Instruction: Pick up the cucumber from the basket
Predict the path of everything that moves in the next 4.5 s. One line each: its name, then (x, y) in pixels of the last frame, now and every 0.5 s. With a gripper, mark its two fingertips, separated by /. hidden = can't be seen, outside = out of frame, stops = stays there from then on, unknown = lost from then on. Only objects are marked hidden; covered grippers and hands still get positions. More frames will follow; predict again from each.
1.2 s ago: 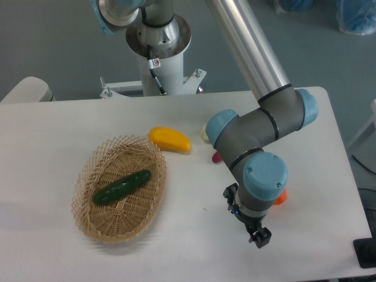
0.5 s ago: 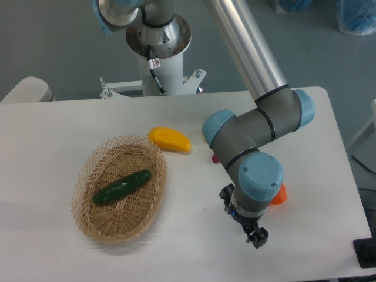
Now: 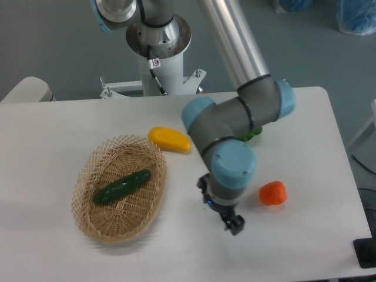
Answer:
dark green cucumber: (122, 187) (122, 187) (122, 187) (122, 187) (122, 187) (126, 189) (139, 189) (177, 201) (216, 213) (226, 218)
gripper: (228, 227)/(207, 199) (193, 216)/(172, 189) (150, 204)/(130, 180) (136, 196)/(117, 173) (130, 196)/(116, 181) (126, 192)/(122, 188) (141, 191)/(137, 187) (193, 206)/(189, 201) (224, 215)/(220, 211) (230, 224)/(226, 220)

